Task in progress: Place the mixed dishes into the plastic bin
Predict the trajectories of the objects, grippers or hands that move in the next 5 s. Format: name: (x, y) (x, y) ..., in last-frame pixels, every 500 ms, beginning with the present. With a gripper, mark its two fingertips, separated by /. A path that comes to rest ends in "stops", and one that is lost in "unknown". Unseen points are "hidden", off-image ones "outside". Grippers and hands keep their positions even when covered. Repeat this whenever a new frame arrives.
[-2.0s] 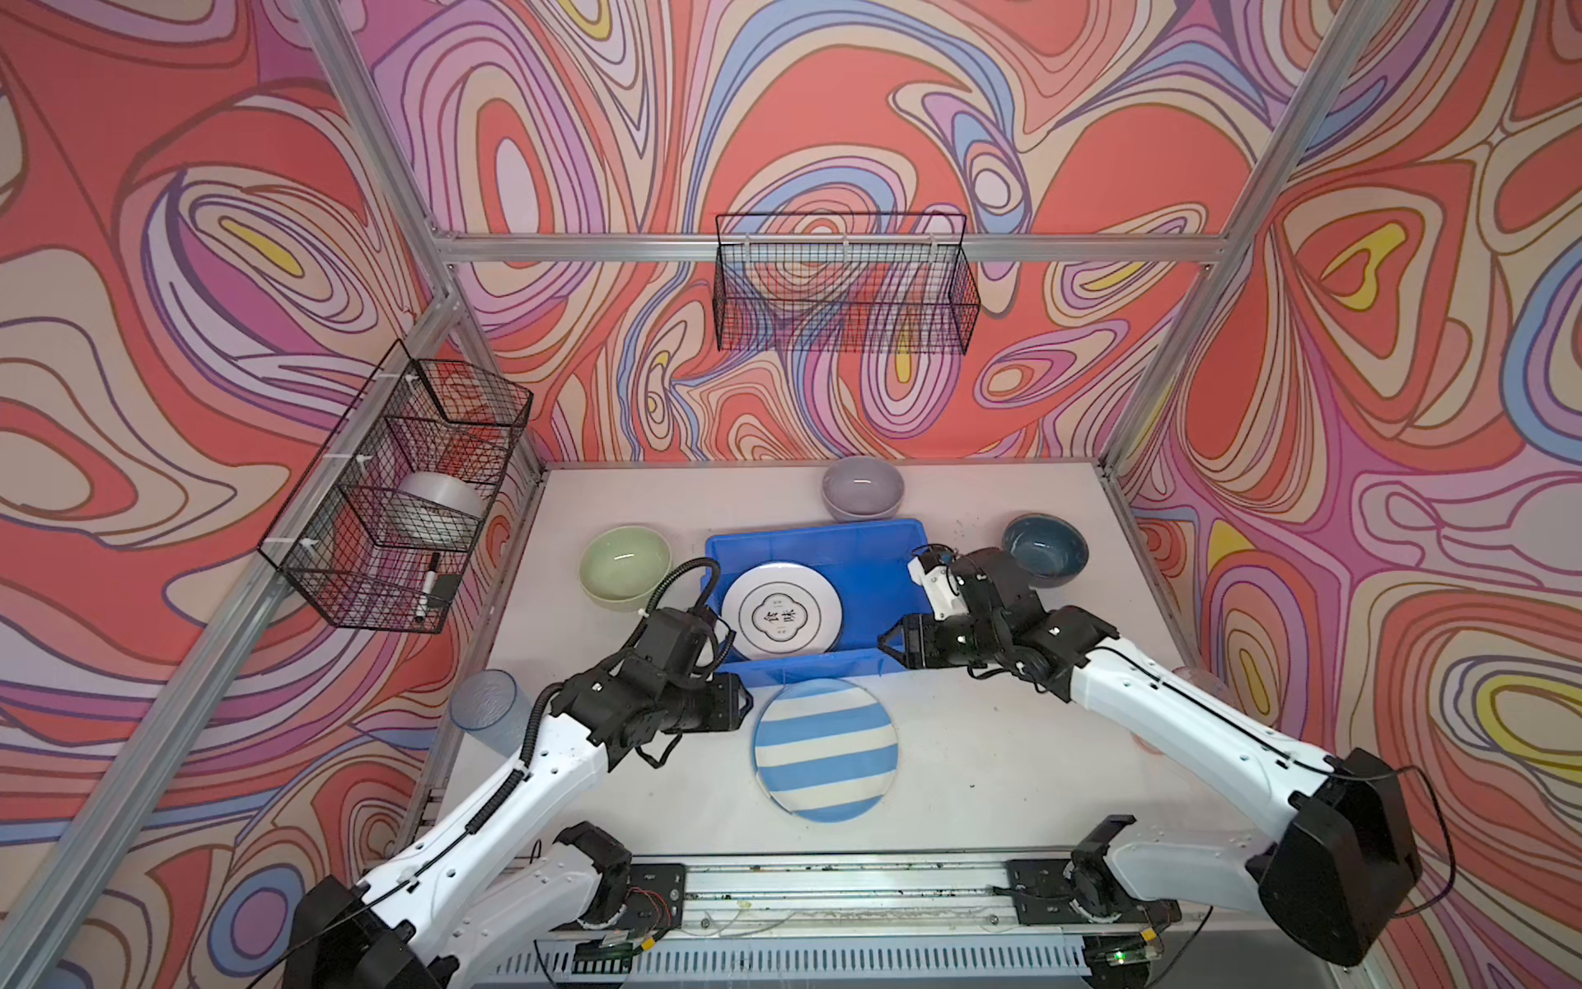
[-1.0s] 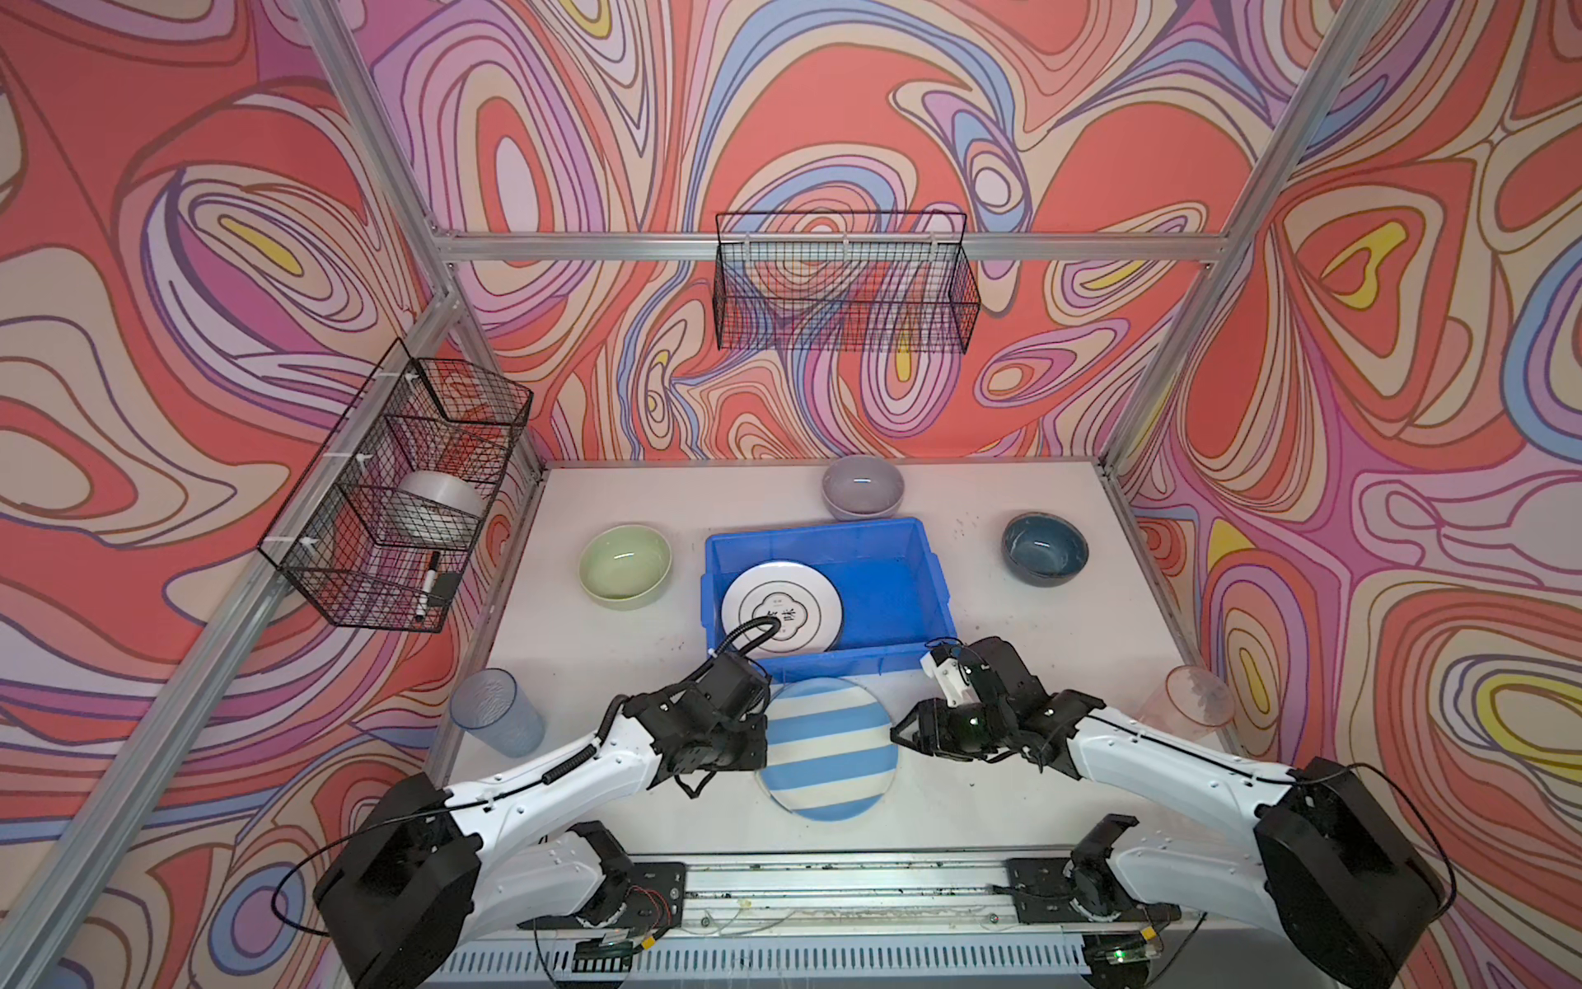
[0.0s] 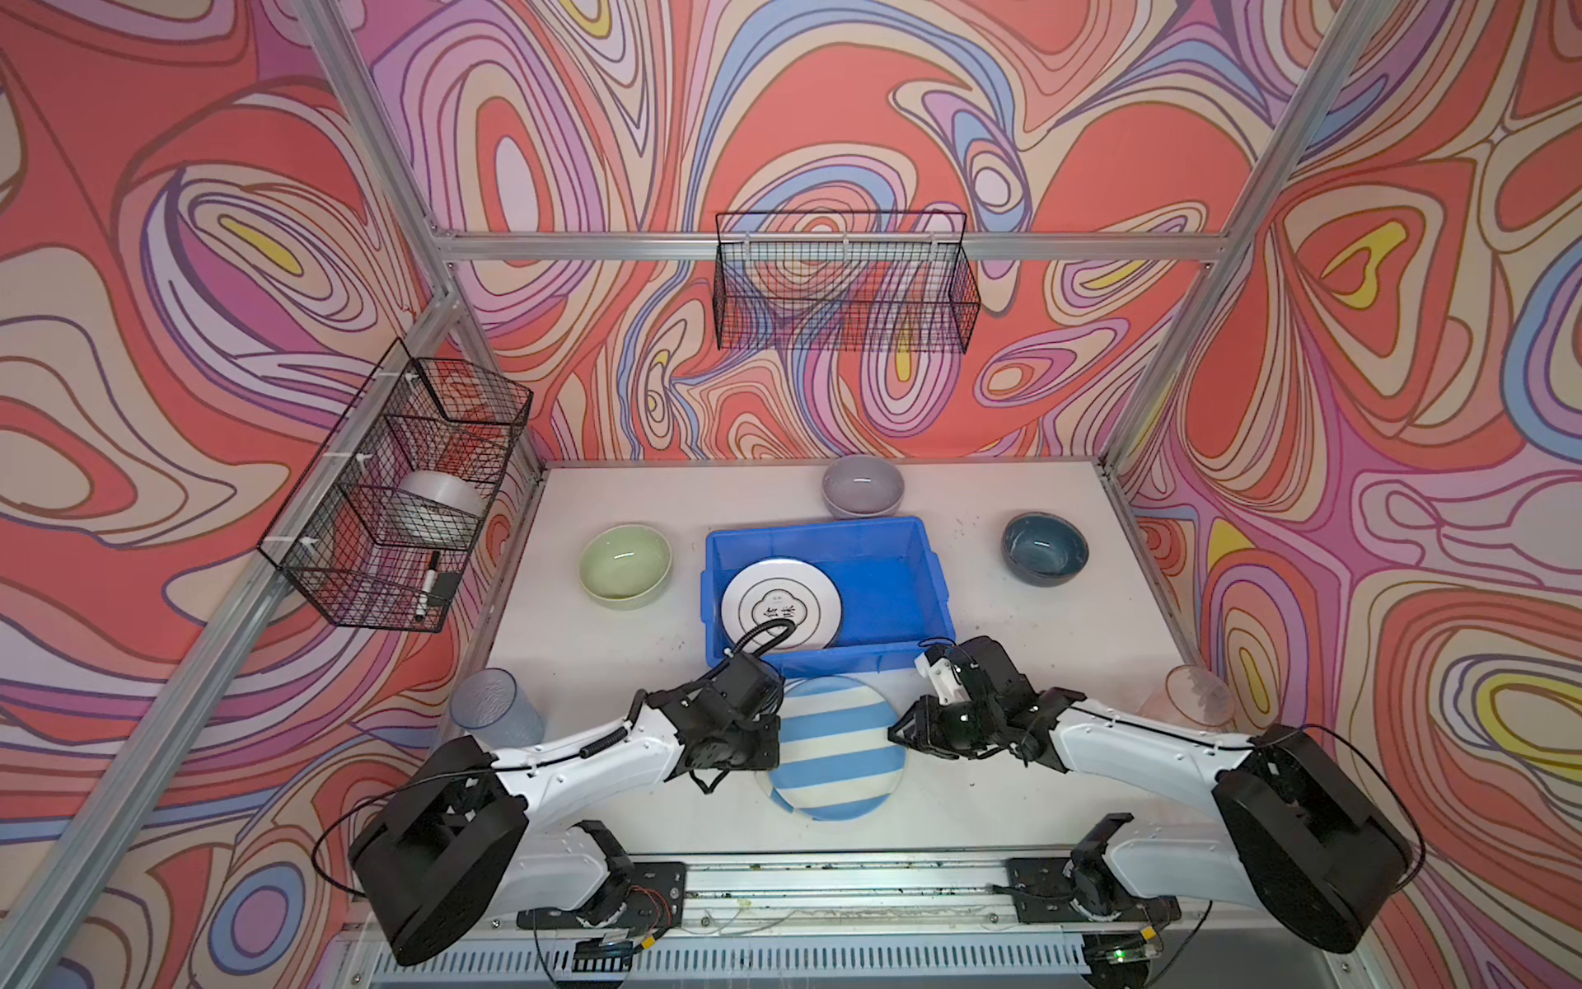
blue and white striped plate: (835, 747) (843, 745) (847, 746) (846, 751) (831, 730) (822, 628) (819, 587) (808, 586) (792, 594) stops
robot's left gripper: (765, 751)/(778, 750) (774, 749)/(787, 749) (779, 749)/(793, 749) (765, 734)/(789, 734) (705, 692)/(731, 687) (699, 658)/(719, 652) (706, 639)/(723, 636) stops
robot's right gripper: (888, 736)/(900, 740) (891, 736)/(897, 738) (889, 734)/(893, 735) (889, 736)/(891, 736) (881, 727)/(883, 727) (867, 611)/(869, 611) (862, 575)/(864, 576) (845, 582)/(848, 583) (830, 592)/(834, 594) (826, 593)/(843, 596) (829, 606)/(853, 608)

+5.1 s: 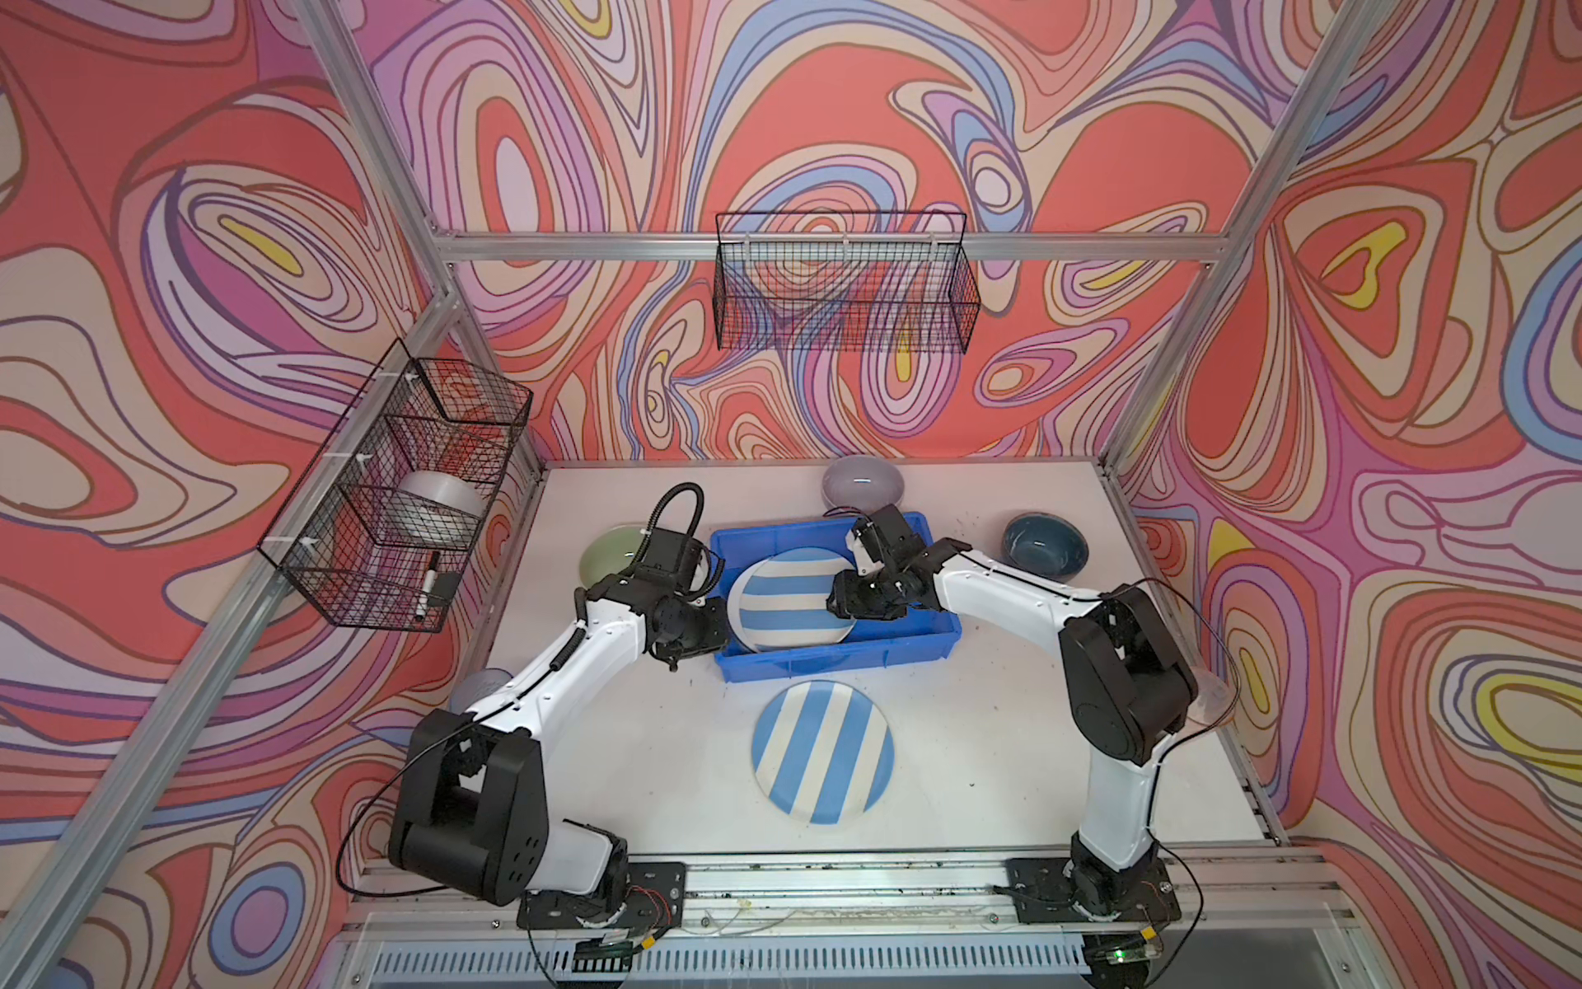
robot's left gripper: (716, 641)/(731, 638) (720, 642)/(734, 639) (721, 642)/(735, 639) (721, 642)/(734, 639) (720, 642)/(734, 638) (720, 642)/(734, 638) (708, 641)/(730, 636) (709, 685)/(729, 681) (733, 743)/(747, 741) (742, 747)/(754, 746) (735, 761)/(748, 760)
robot's right gripper: (828, 606)/(855, 607) (828, 608)/(863, 608) (817, 611)/(856, 610) (821, 602)/(864, 599) (819, 606)/(862, 601) (810, 614)/(852, 608) (815, 611)/(860, 602) (846, 616)/(886, 609) (880, 724)/(909, 720) (882, 740)/(911, 741) (875, 735)/(903, 738)

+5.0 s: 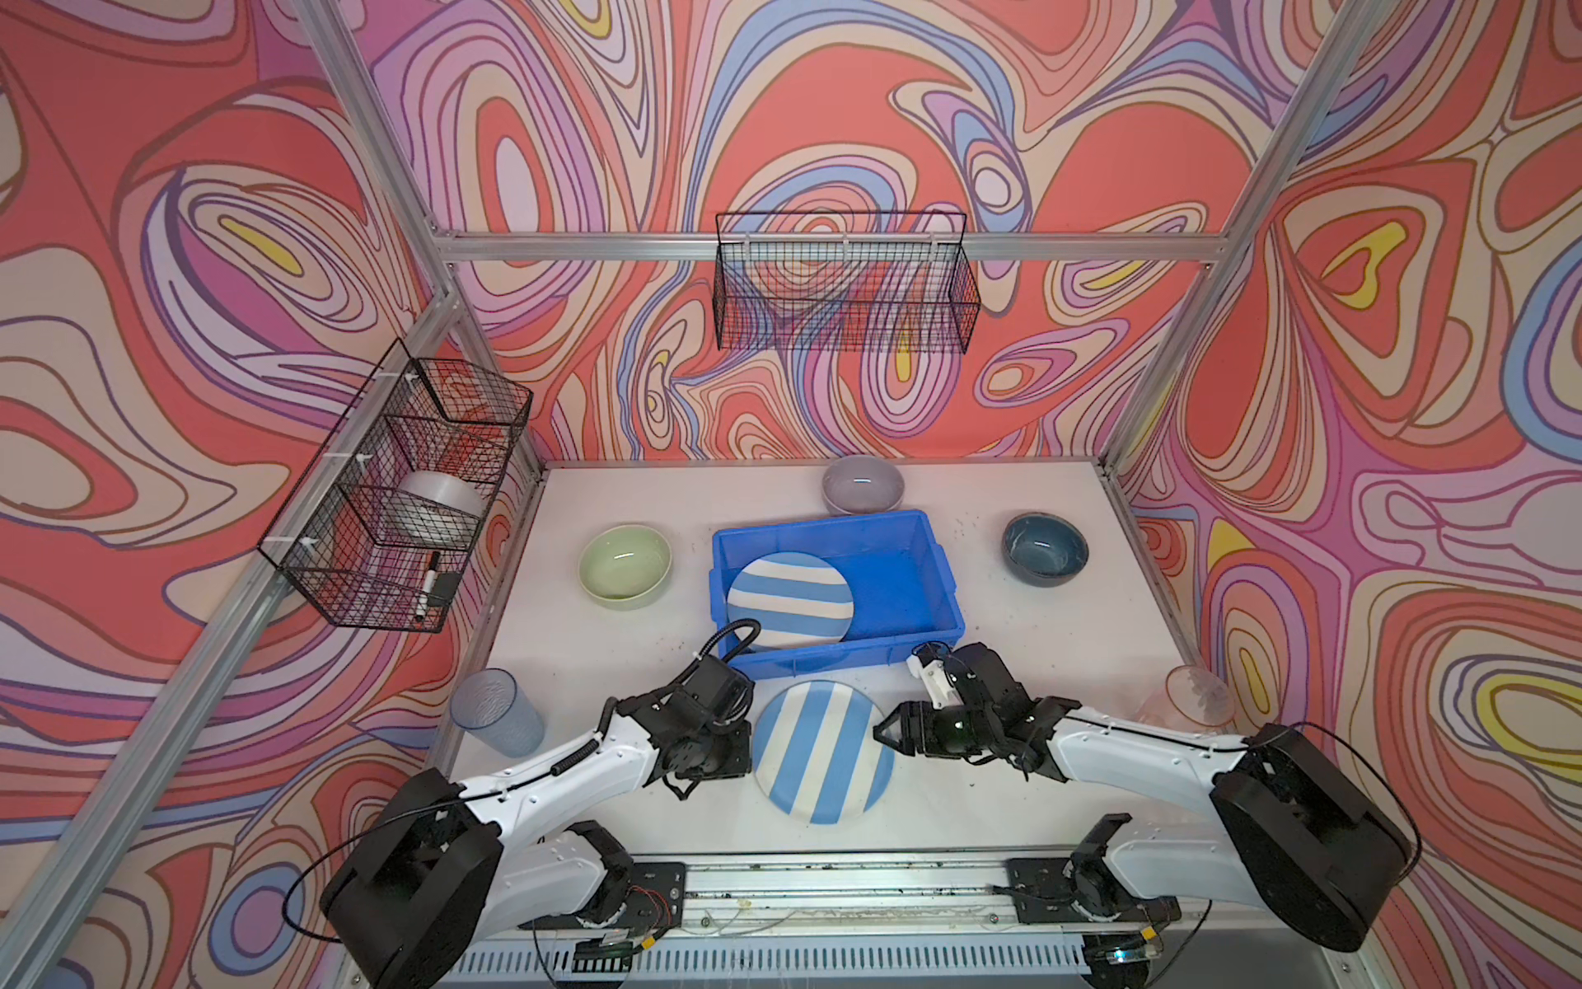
blue and white striped plate: (823, 752) (823, 752) (826, 752) (826, 752) (826, 757) (823, 759) (819, 759) (825, 750) (833, 694) (819, 614) (804, 584)
robot's left gripper: (735, 761)/(748, 760) (734, 755)/(749, 754) (742, 759)/(752, 758) (740, 753)/(753, 752) (749, 755)/(758, 754) (749, 754)/(757, 753) (747, 752)/(756, 751) (732, 740)/(751, 739) (697, 713)/(724, 709) (683, 665)/(709, 659) (699, 644)/(718, 640)
robot's right gripper: (875, 735)/(903, 738) (869, 730)/(896, 733) (866, 729)/(891, 733) (863, 730)/(887, 734) (862, 731)/(886, 734) (865, 735)/(877, 738) (864, 732)/(865, 732) (877, 736)/(878, 736) (881, 696)/(882, 696) (870, 582)/(871, 582) (850, 562)/(851, 562)

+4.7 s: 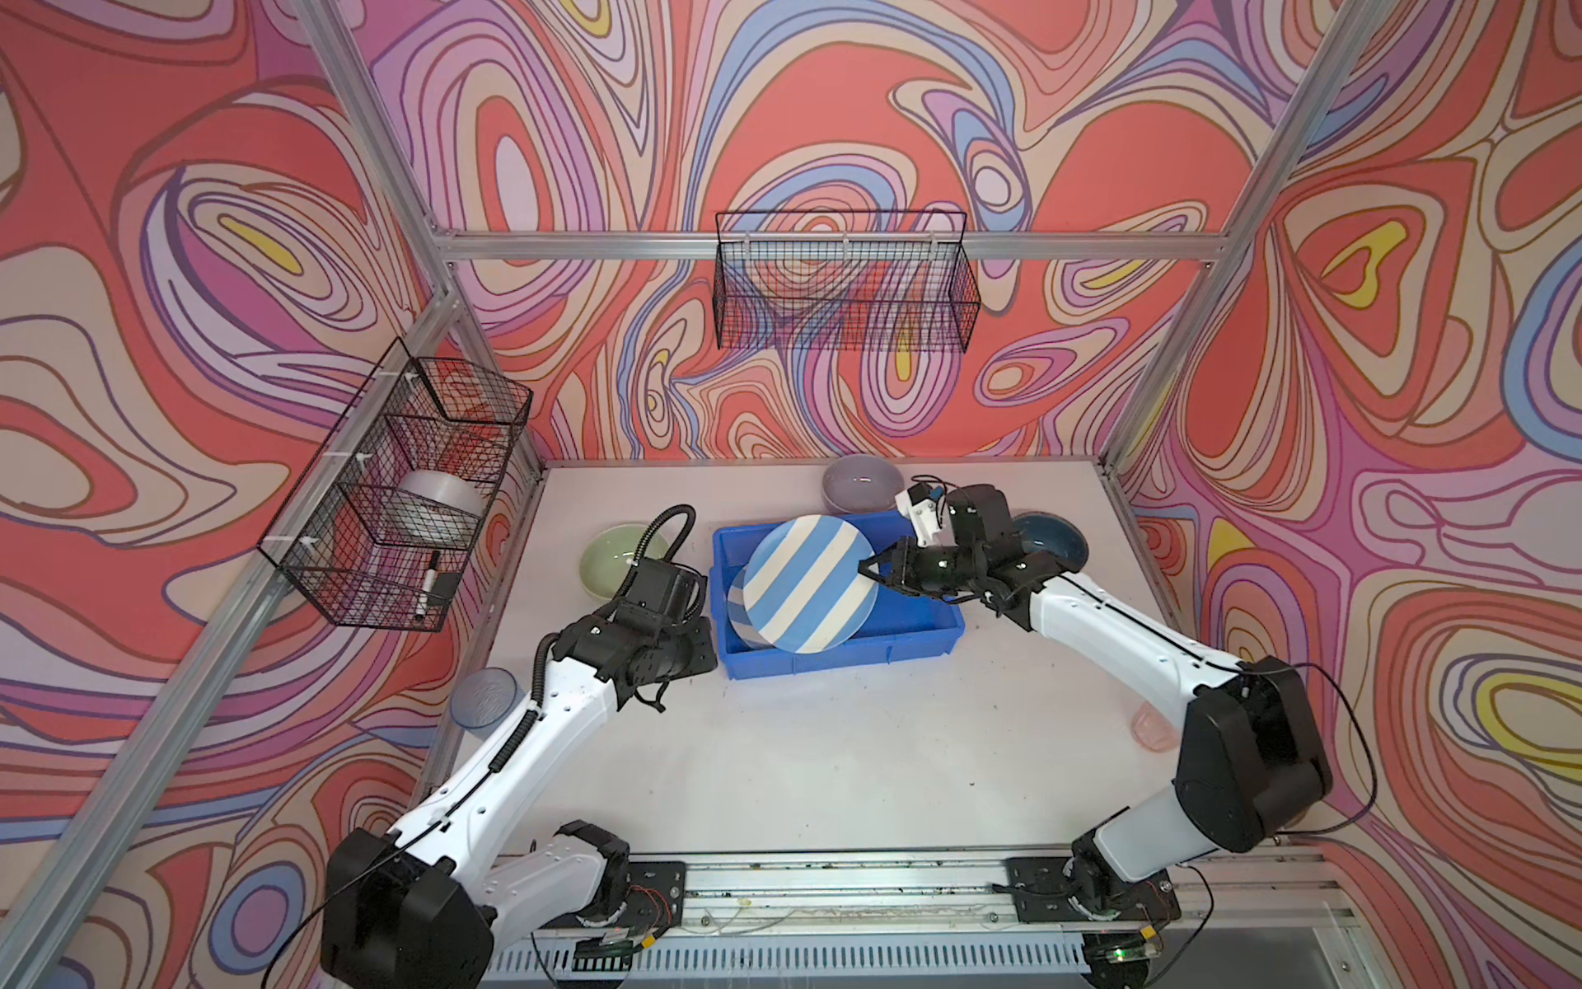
robot's left gripper: (687, 653)/(711, 648) (703, 643)/(721, 640) (716, 641)/(729, 639) (719, 641)/(730, 639) (720, 641)/(731, 639) (720, 639)/(731, 637) (721, 632)/(732, 630) (721, 633)/(733, 631) (722, 634)/(735, 632) (690, 618)/(713, 612) (629, 612)/(655, 599)
robot's right gripper: (860, 568)/(861, 568) (847, 567)/(849, 567) (839, 576)/(842, 578) (833, 586)/(847, 590) (833, 591)/(854, 595) (830, 588)/(858, 590) (834, 592)/(870, 593) (824, 604)/(858, 603) (818, 607)/(852, 606) (818, 604)/(856, 604) (845, 599)/(883, 599)

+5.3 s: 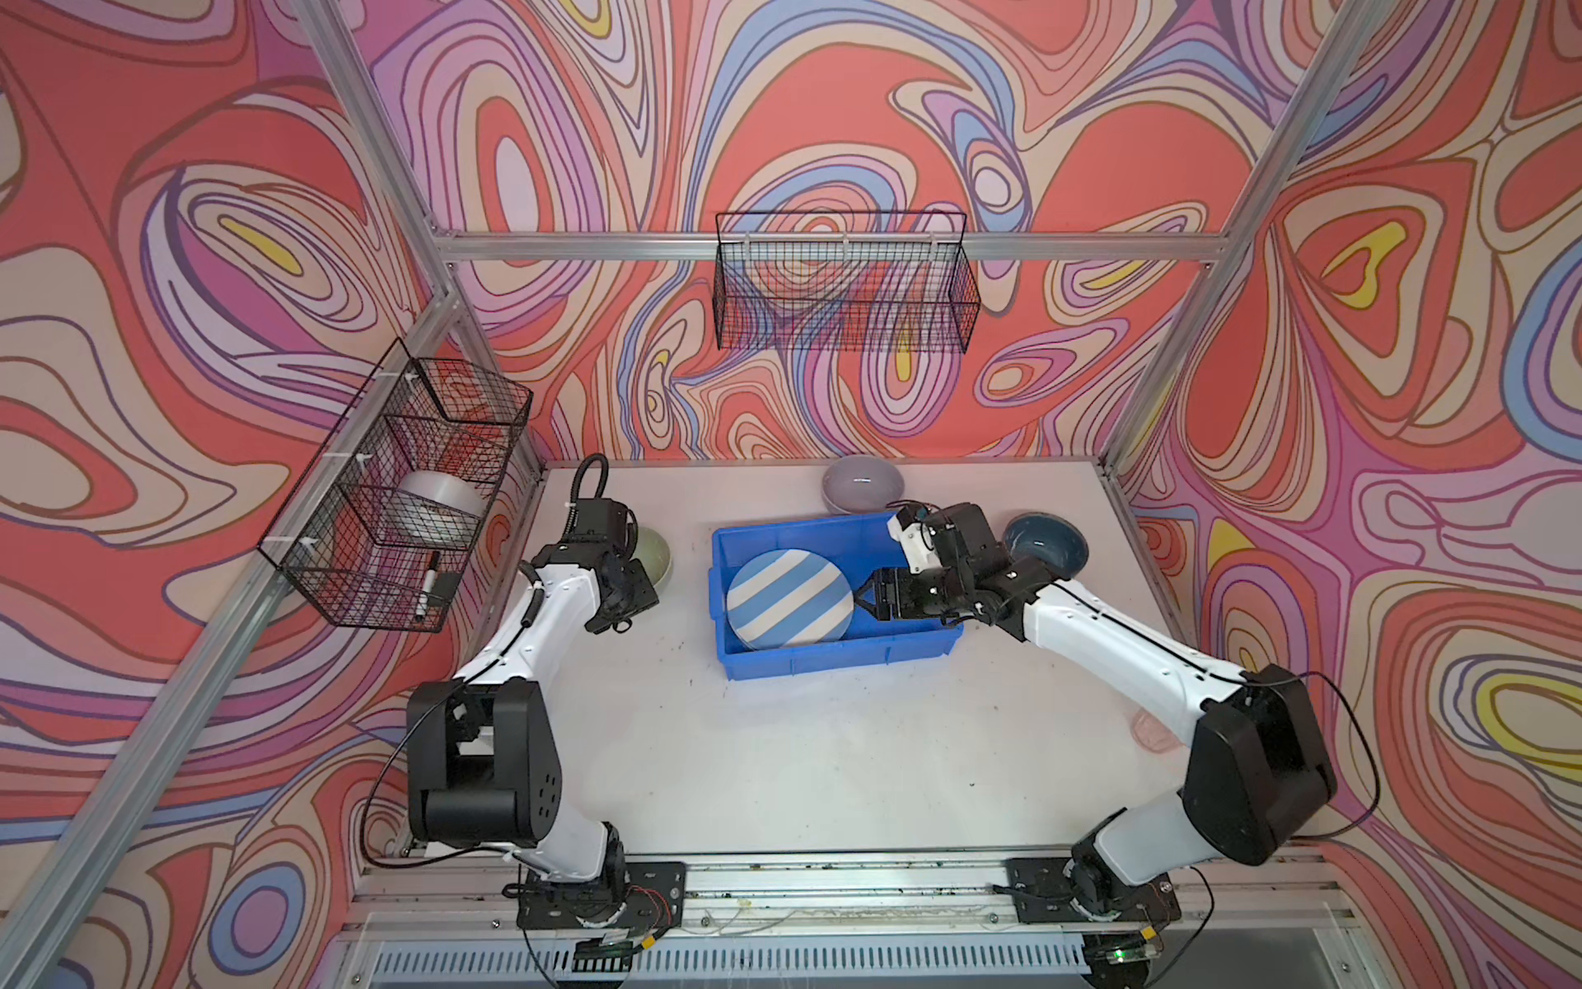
light green bowl: (625, 566) (625, 566) (636, 567) (656, 572) (665, 579) (648, 574) (663, 558) (741, 556) (779, 573) (791, 579) (791, 579)
robot's left gripper: (613, 614)/(643, 599) (599, 611)/(628, 593) (609, 609)/(629, 596) (623, 599)/(628, 597) (623, 604)/(625, 602) (597, 600)/(600, 599) (606, 574)/(608, 573) (692, 561)/(694, 561) (736, 577)/(738, 577) stops
robot's right gripper: (856, 597)/(894, 595) (860, 618)/(896, 616) (863, 626)/(898, 624) (867, 623)/(903, 621) (872, 624)/(909, 622) (874, 628)/(911, 626) (883, 619)/(921, 618) (910, 611)/(952, 613) (921, 614)/(964, 616) stops

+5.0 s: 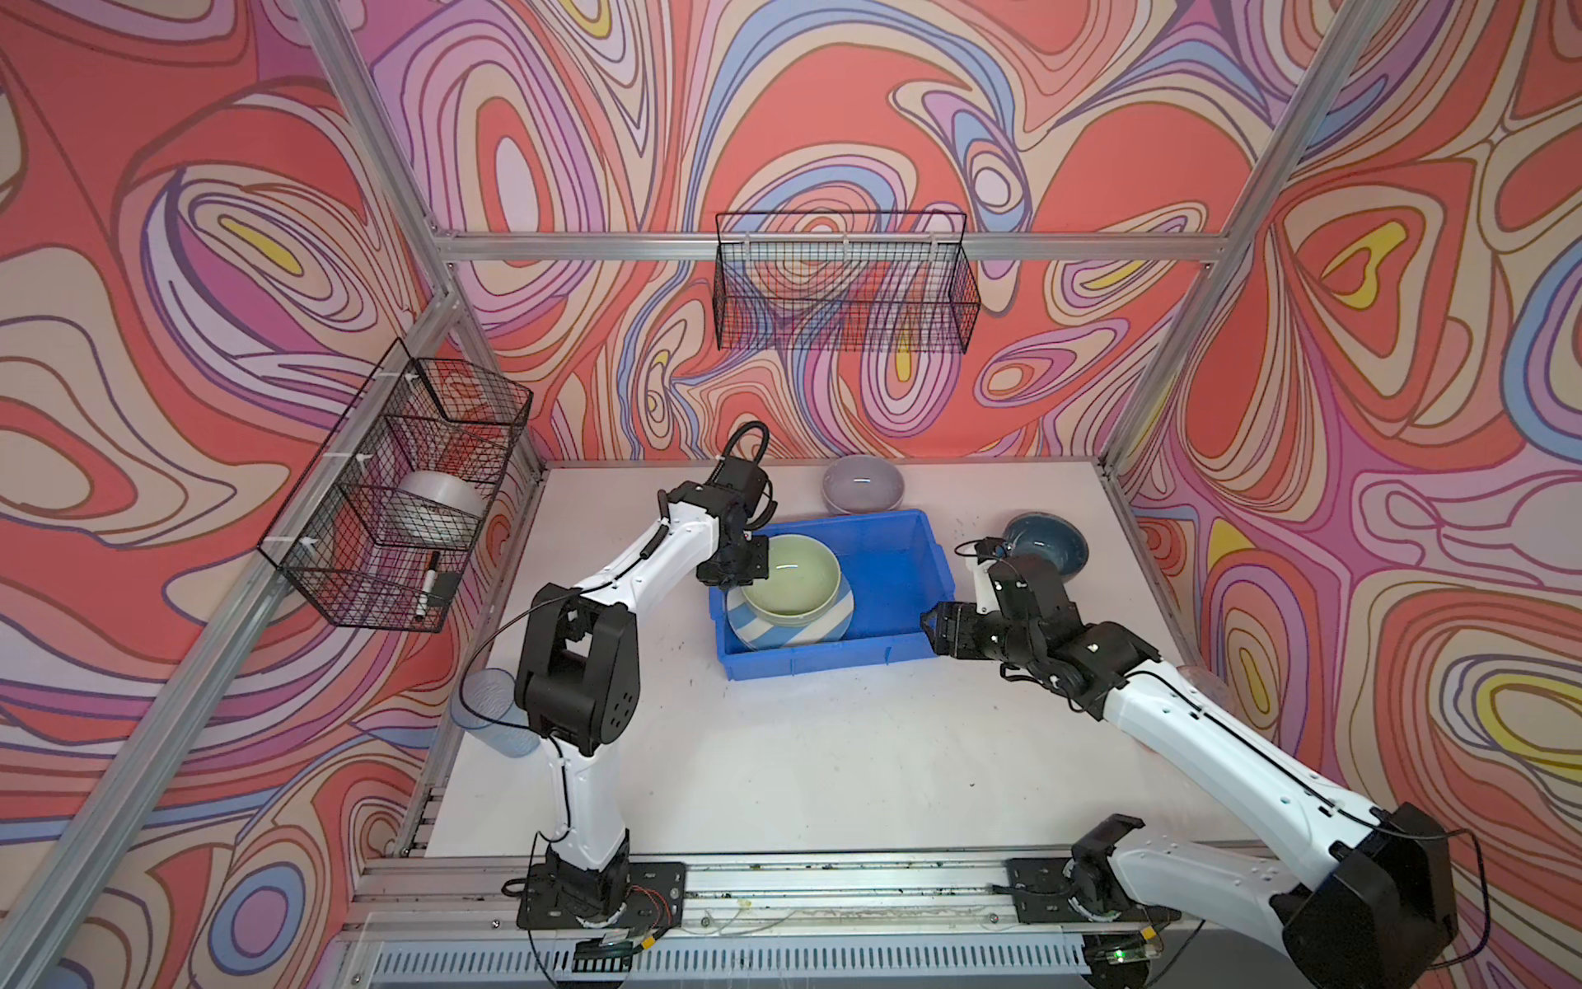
blue and white striped plate: (791, 598) (791, 598) (791, 598) (791, 598) (786, 601) (776, 645) stops
light green bowl: (791, 579) (791, 579) (791, 579) (791, 579) (788, 581) (779, 621) stops
blue plastic bin: (835, 593) (835, 593) (835, 593) (835, 593) (828, 596) (823, 638) stops
robot's left gripper: (746, 579)/(748, 579) (737, 566)/(756, 565) (699, 602)/(728, 600) (714, 639)/(729, 638) (712, 640)/(718, 639) (695, 682)/(701, 681) (678, 681)/(704, 675) (646, 614)/(683, 608) (637, 579)/(675, 573) stops
robot's right gripper: (922, 619)/(966, 622) (926, 620)/(971, 623) (937, 599)/(966, 600) (933, 610)/(955, 610) (938, 624)/(946, 624) (935, 673)/(946, 673) (918, 613)/(955, 611) (895, 533)/(934, 534) (886, 482)/(917, 486) (893, 491)/(912, 494) (895, 496)/(904, 498)

